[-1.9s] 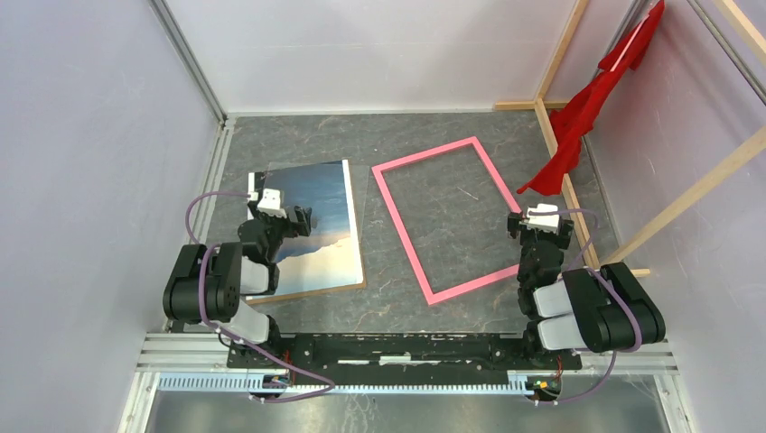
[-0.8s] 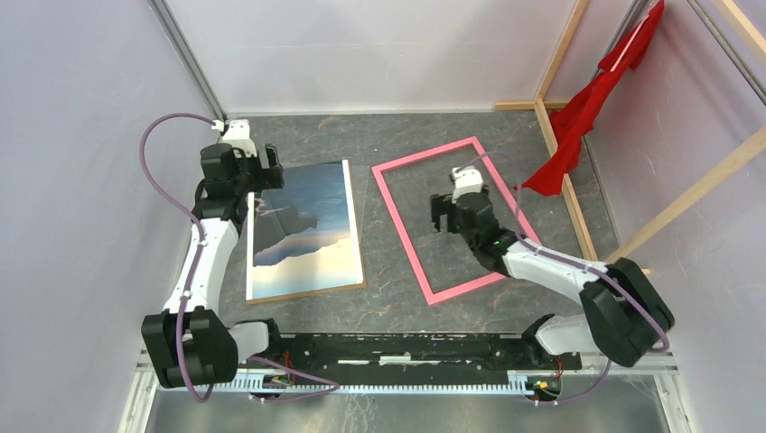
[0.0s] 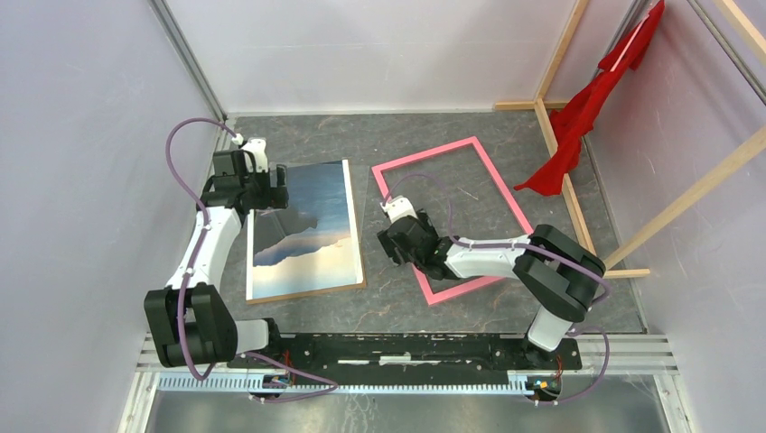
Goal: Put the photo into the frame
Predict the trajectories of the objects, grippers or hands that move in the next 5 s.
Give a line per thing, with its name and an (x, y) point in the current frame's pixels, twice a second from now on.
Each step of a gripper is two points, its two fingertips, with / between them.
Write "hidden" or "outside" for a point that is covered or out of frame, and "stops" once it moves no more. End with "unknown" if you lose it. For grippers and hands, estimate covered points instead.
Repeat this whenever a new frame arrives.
pink wooden picture frame: (454, 215) (449, 216) (429, 203) (391, 189) (376, 191) (376, 187) (378, 181) (386, 174) (417, 171) (427, 185) (427, 204)
robot's left gripper: (254, 195)/(287, 196) (263, 200)/(293, 203) (275, 199)/(304, 202) (279, 189)/(308, 194) (302, 165)/(332, 174) (315, 144)/(345, 151) (331, 134)/(361, 143) (337, 138)/(367, 147) (316, 146)/(347, 154) (304, 159)/(334, 166) (303, 166)/(333, 174)
robot's right gripper: (394, 248)/(419, 234) (400, 248)/(406, 246) (380, 217)/(386, 215) (352, 185)/(358, 186) (350, 178)/(353, 181) (347, 168)/(356, 177) (353, 153)/(372, 153) (376, 148)/(387, 146) (448, 145)/(455, 146) (472, 189)/(480, 190) (482, 228)/(489, 227)

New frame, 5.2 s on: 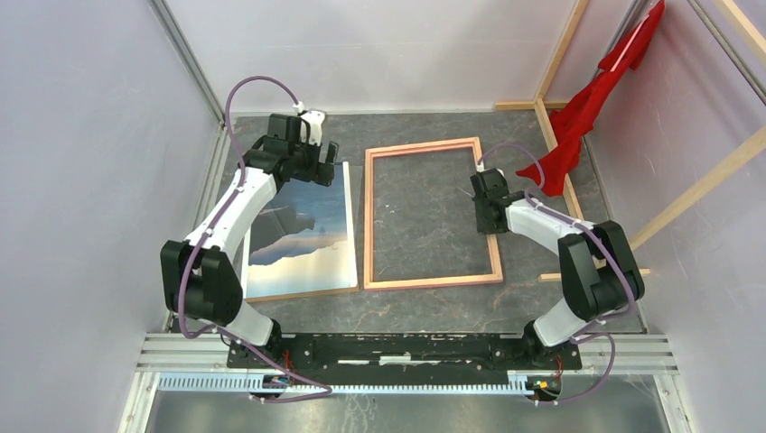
clear glazing sheet: (300, 227) (300, 227) (300, 227) (300, 227) (300, 227) (300, 227) (300, 227) (298, 224) (294, 222) (316, 216) (383, 186)
robot's left gripper: (302, 167)/(332, 175) (295, 170)/(325, 179) (247, 181)/(279, 186) (208, 216)/(239, 217) (209, 226)/(241, 226) (214, 233)/(245, 233) (223, 231)/(248, 232) (227, 228)/(250, 229) (227, 228)/(250, 229) (224, 230)/(252, 231) (229, 199)/(260, 207)
robot's right gripper: (486, 230)/(493, 229) (492, 228)/(506, 226) (440, 209)/(469, 204) (340, 202)/(370, 193) (336, 210)/(364, 205) (336, 215)/(363, 214) (332, 212)/(356, 213) (324, 197)/(345, 198) (317, 202)/(335, 203) (331, 199)/(331, 199) (421, 160)/(421, 160)

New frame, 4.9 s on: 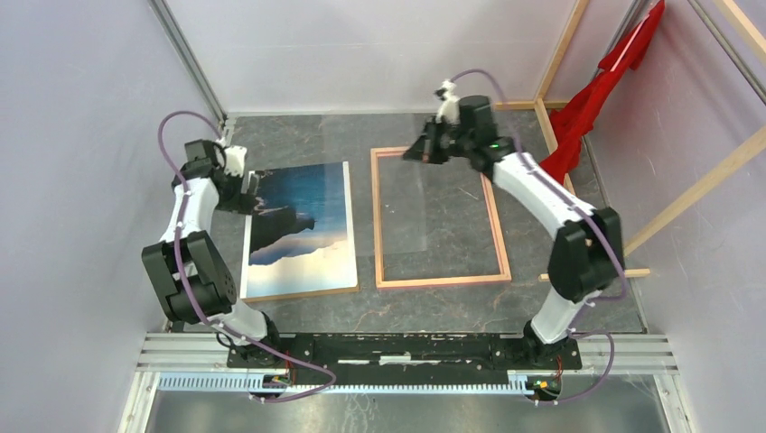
pink wooden picture frame: (436, 214) (436, 214) (434, 215) (430, 217) (427, 219) (426, 220) (425, 220) stops
clear glazing sheet: (376, 184) (417, 199) (424, 203) (421, 202) (421, 203) (422, 204) (422, 204) (419, 203) (418, 203) (414, 203) (411, 202)
robot's left gripper: (219, 206)/(251, 212) (291, 187)/(318, 202) (333, 197)/(356, 213) (334, 197)/(357, 212) (332, 202)/(354, 217) (330, 212)/(352, 227) stops
robot's right gripper: (403, 158)/(403, 158) (461, 197)/(461, 197) (476, 186)/(476, 186) (461, 185)/(461, 185) (460, 191)/(460, 191) (457, 195)/(458, 196) (451, 190)/(451, 190) (447, 187)/(447, 187) (444, 187)/(444, 187) (443, 186)/(443, 186) (436, 185)/(436, 185)

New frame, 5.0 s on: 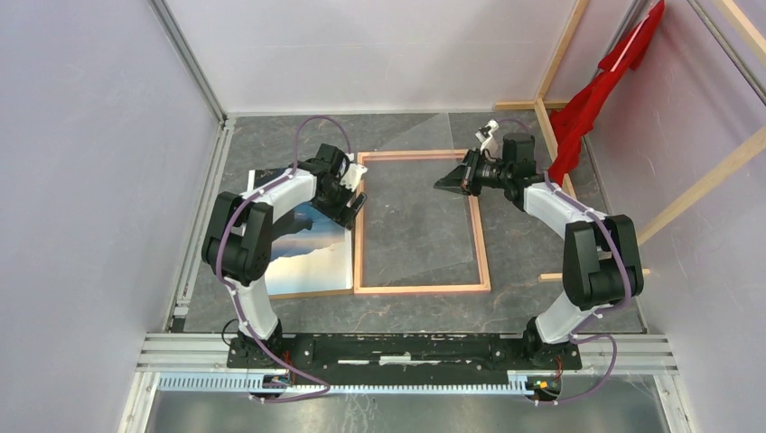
clear glazing sheet: (410, 202) (408, 202) (407, 202) (413, 210) (415, 215) (416, 220) (416, 221) (416, 221) (416, 221) (420, 221) (429, 219)
robot's left gripper: (330, 214)/(351, 227) (331, 215)/(351, 227) (330, 215)/(350, 227) (330, 214)/(349, 226) (329, 214)/(349, 226) (329, 214)/(349, 227) (329, 214)/(349, 227) (329, 214)/(349, 227) (329, 214)/(349, 227) (332, 209)/(351, 222) (351, 197)/(369, 211)
robot's right gripper: (435, 185)/(435, 185) (431, 185)/(431, 185) (427, 184)/(428, 185) (426, 191)/(440, 198) (429, 196)/(451, 202) (433, 202)/(459, 205) (438, 204)/(466, 205) (440, 205)/(469, 207) (442, 200)/(471, 201) (447, 188)/(476, 188) (453, 195)/(484, 196)

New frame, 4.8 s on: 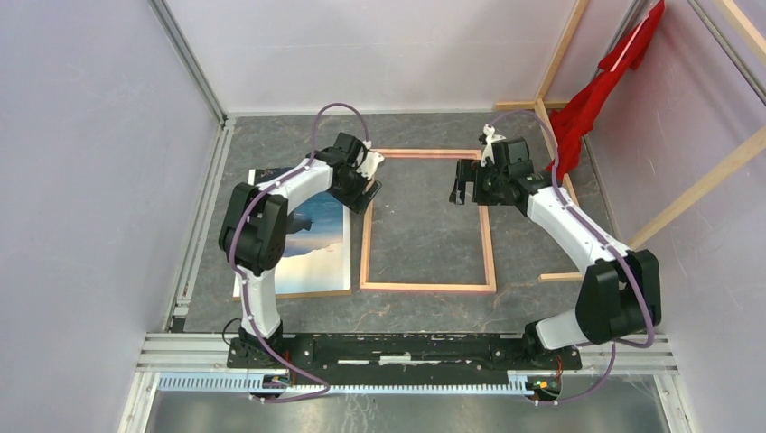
robot's left gripper: (346, 199)/(364, 213) (346, 190)/(366, 204) (222, 191)/(251, 193) (205, 220)/(233, 221) (208, 218)/(235, 220) (208, 220)/(235, 221) (219, 223)/(245, 224) (248, 218)/(272, 221) (203, 204)/(227, 204) (202, 221)/(225, 221) (206, 221)/(229, 221)
robot's right gripper: (451, 198)/(481, 198) (431, 195)/(461, 193) (328, 203)/(355, 194) (331, 219)/(358, 212) (325, 223)/(351, 221) (315, 225)/(340, 225) (320, 225)/(345, 225) stops

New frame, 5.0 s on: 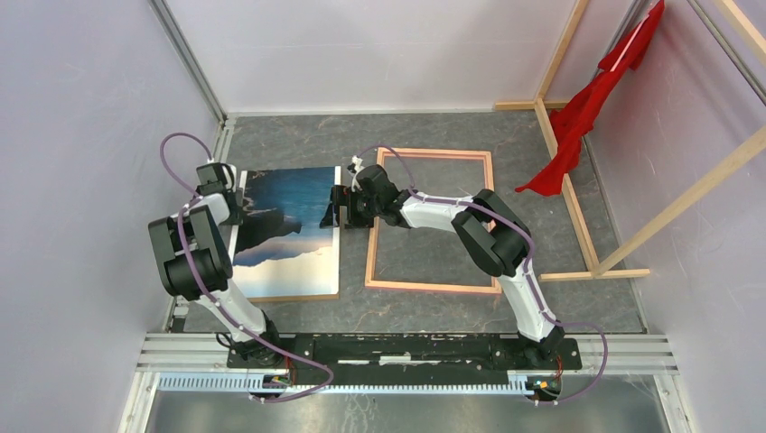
robot's left gripper: (207, 221)/(230, 221) (212, 220)/(235, 221) (222, 217)/(244, 219) (226, 214)/(247, 216) (228, 212)/(248, 216) stops
robot's right gripper: (323, 226)/(346, 226) (323, 226)/(345, 227) (324, 227)/(346, 229) (321, 233)/(344, 232) (320, 237)/(343, 234) (316, 238)/(340, 233) (323, 240)/(349, 234) (318, 240)/(343, 235) (318, 240)/(343, 235) (318, 240)/(342, 235) (306, 242)/(329, 233)

